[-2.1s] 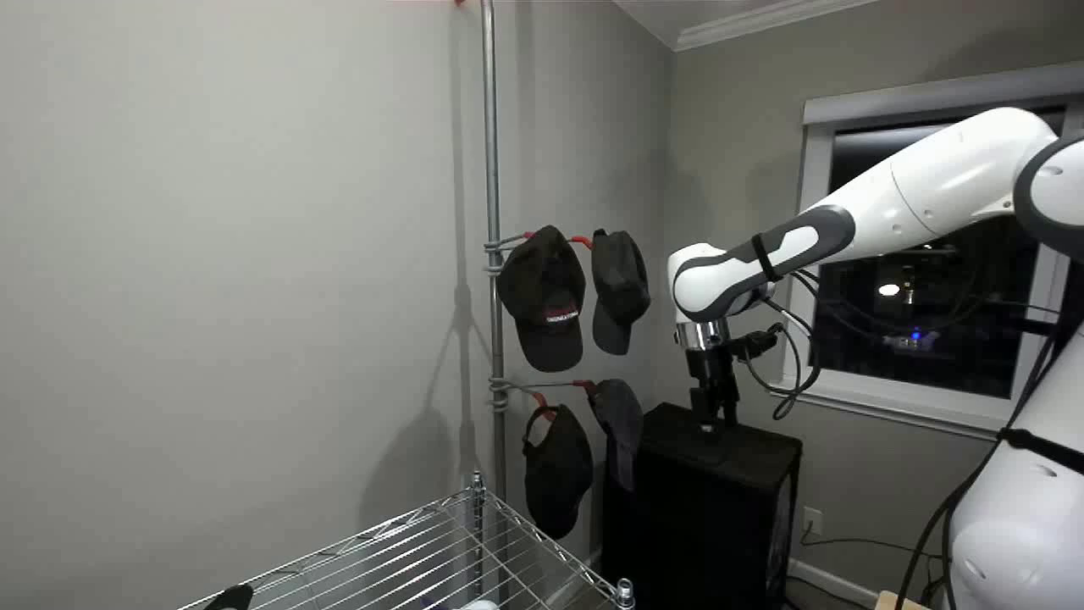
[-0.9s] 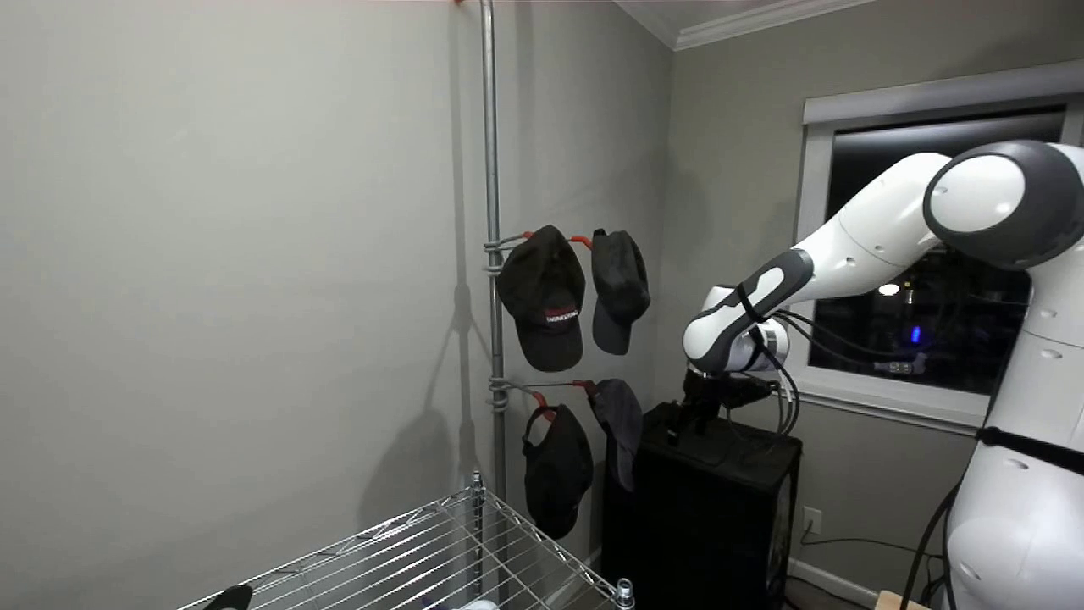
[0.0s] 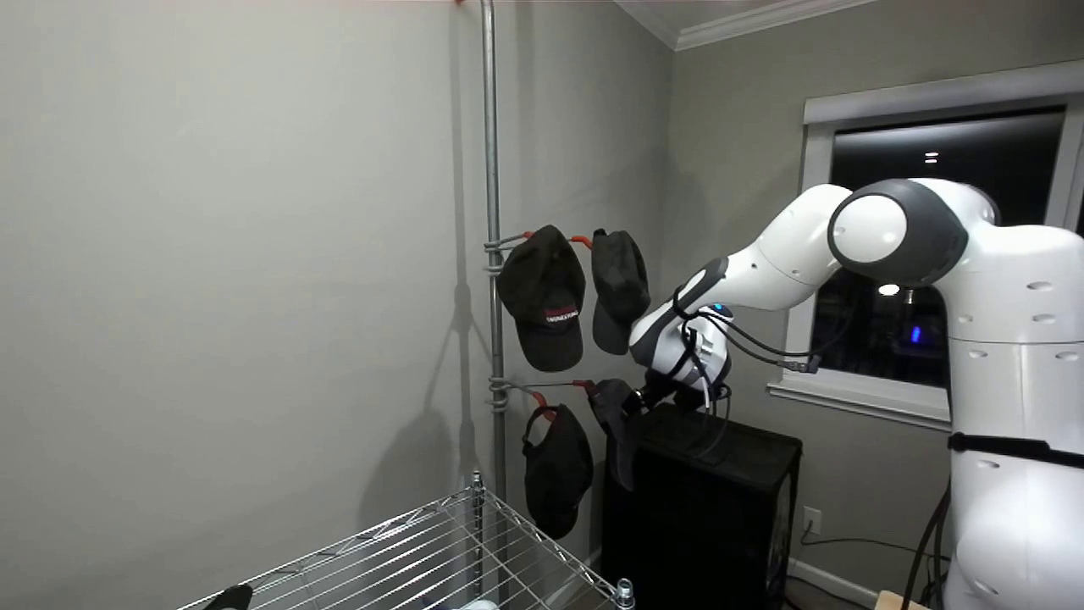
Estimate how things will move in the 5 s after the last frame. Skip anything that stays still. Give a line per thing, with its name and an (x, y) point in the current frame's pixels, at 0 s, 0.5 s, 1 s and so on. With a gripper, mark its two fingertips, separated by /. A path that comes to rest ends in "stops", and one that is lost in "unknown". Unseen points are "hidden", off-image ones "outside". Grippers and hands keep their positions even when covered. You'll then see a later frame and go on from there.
dark grey cap with small red logo: (616, 430) (616, 429) (615, 428) (622, 422) (633, 413) (648, 412) (679, 440) (707, 467) (691, 481) (680, 496) (635, 532)
gripper: (648, 409)/(625, 419) (645, 402)/(624, 414) (634, 407)/(621, 415) (626, 412)/(623, 414) (640, 411)/(639, 411) (656, 387)/(655, 387) (701, 417)/(701, 418) (716, 443)/(715, 444) (697, 446)/(697, 447) (688, 453)/(689, 454) (645, 498)/(646, 499)

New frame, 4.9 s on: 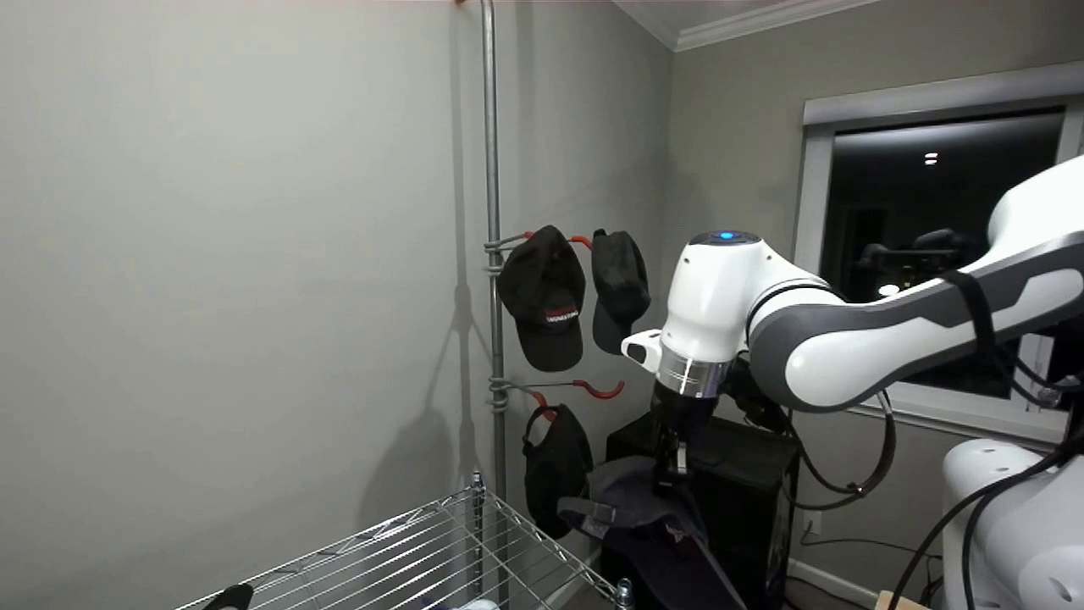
dark grey cap with small red logo: (654, 530) (582, 538) (551, 539) (524, 539) (499, 542) (493, 569) stops
gripper: (661, 486)/(662, 488) (586, 510)/(586, 512) (549, 494)/(548, 497) (518, 508)/(517, 510) (486, 515)/(485, 517) (468, 524)/(462, 534) (480, 521)/(460, 558) (519, 492)/(498, 540) (570, 444)/(553, 483) (615, 421)/(599, 453) (629, 409)/(615, 437)

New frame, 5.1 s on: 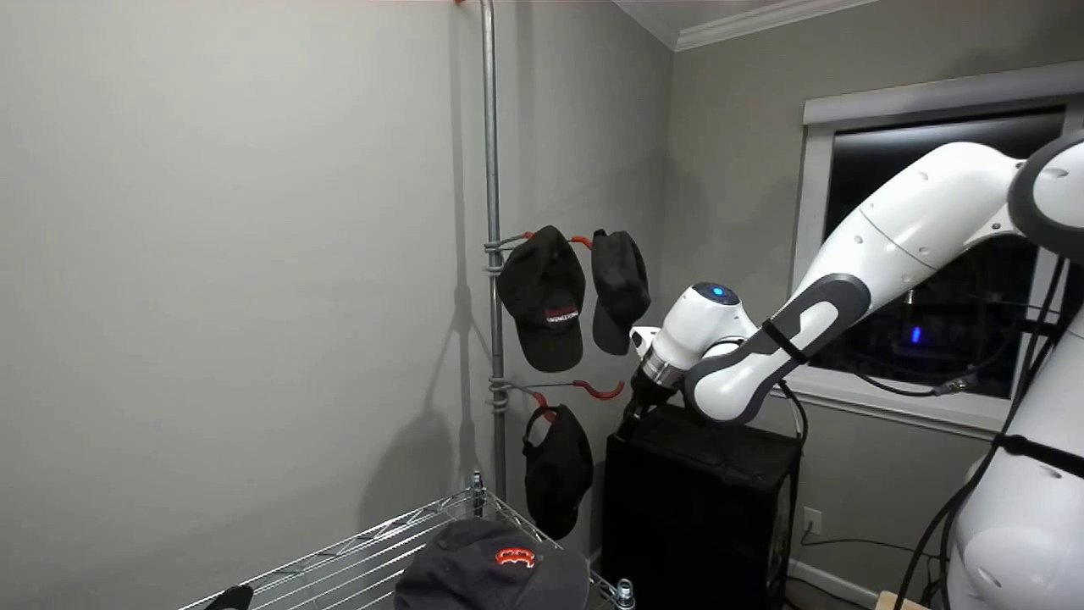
black cap with red Cornell lettering: (557, 469) (557, 469) (557, 469) (557, 469) (557, 469) (557, 469) (552, 469) (551, 469) (556, 468) (575, 466) (587, 452)
gripper: (629, 413)/(616, 441) (609, 434)/(601, 461) (615, 426)/(611, 450) (612, 426)/(614, 448) (601, 433)/(602, 453) (591, 443)/(591, 462) (584, 455)/(584, 469) (578, 462)/(578, 466) (581, 458)/(582, 459) (596, 438)/(596, 438) (607, 420)/(607, 420)

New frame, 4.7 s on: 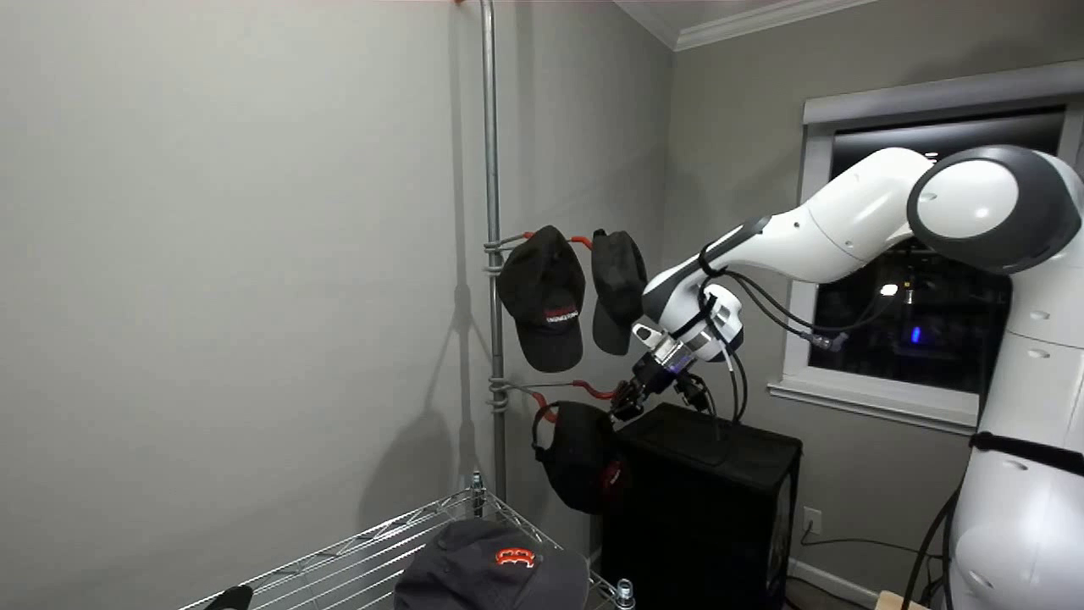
black cap with red Cornell lettering: (584, 457) (589, 448) (593, 449) (578, 464) (566, 503) (538, 515) (513, 528) (495, 542) (475, 544) (471, 559) (471, 559)
gripper: (603, 427)/(603, 428) (609, 413)/(609, 413) (615, 411)/(615, 411) (603, 417)/(604, 419) (586, 445)/(587, 447) (557, 448)/(557, 450) (514, 462)/(514, 464) (485, 473)/(484, 475) (465, 464)/(464, 465) (475, 445)/(464, 462) (505, 422)/(490, 456)

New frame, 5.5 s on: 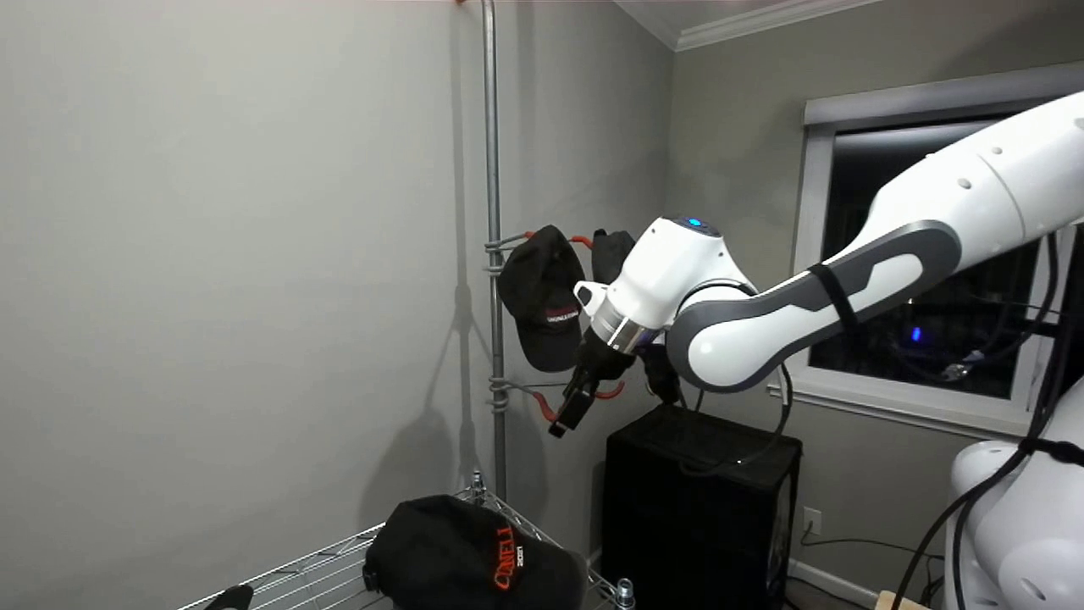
gripper: (567, 398)/(554, 432) (638, 342)/(617, 363) (675, 314)/(649, 328) (691, 274)/(663, 281) (652, 272)/(625, 274) (640, 271)/(613, 272) (637, 272)/(622, 273) (633, 272)/(632, 272) (656, 247)/(654, 247) (686, 211)/(684, 211) (685, 219)/(675, 220)

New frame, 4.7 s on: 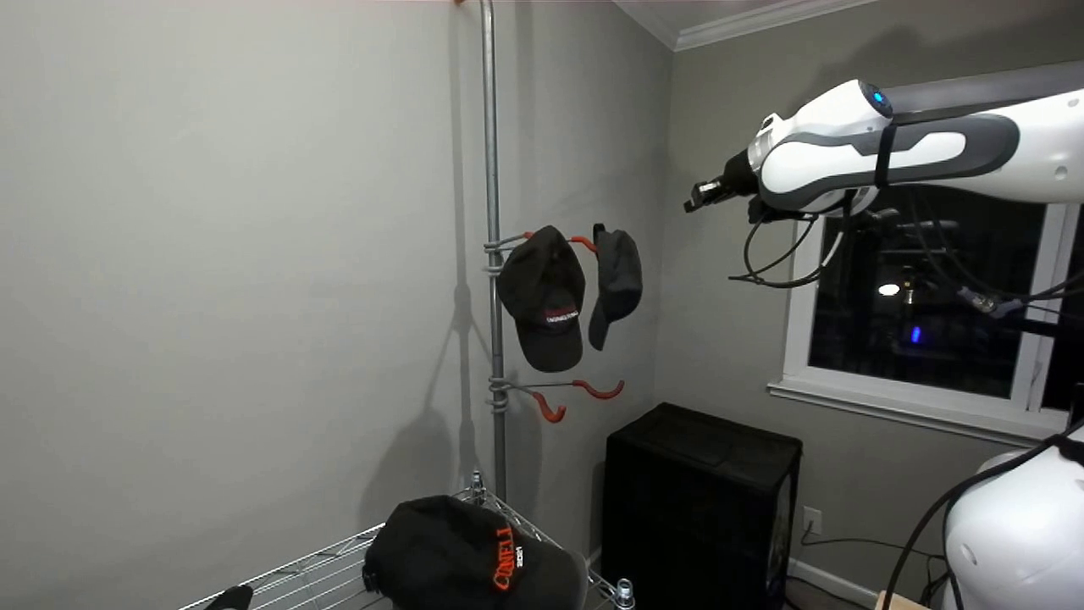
plain charcoal cap: (616, 283) (624, 286) (632, 288) (627, 286) (622, 286) (620, 289) (619, 283) (629, 267) (640, 251) (651, 251) (659, 264)
gripper: (688, 208)/(686, 209) (682, 234)/(667, 236) (672, 267)/(646, 273) (658, 276)/(632, 282) (652, 269)/(626, 277) (635, 266)/(618, 272) (623, 267)/(618, 270) (625, 258)/(624, 259) (642, 228)/(641, 229) (659, 214)/(657, 214) (669, 239)/(668, 239)

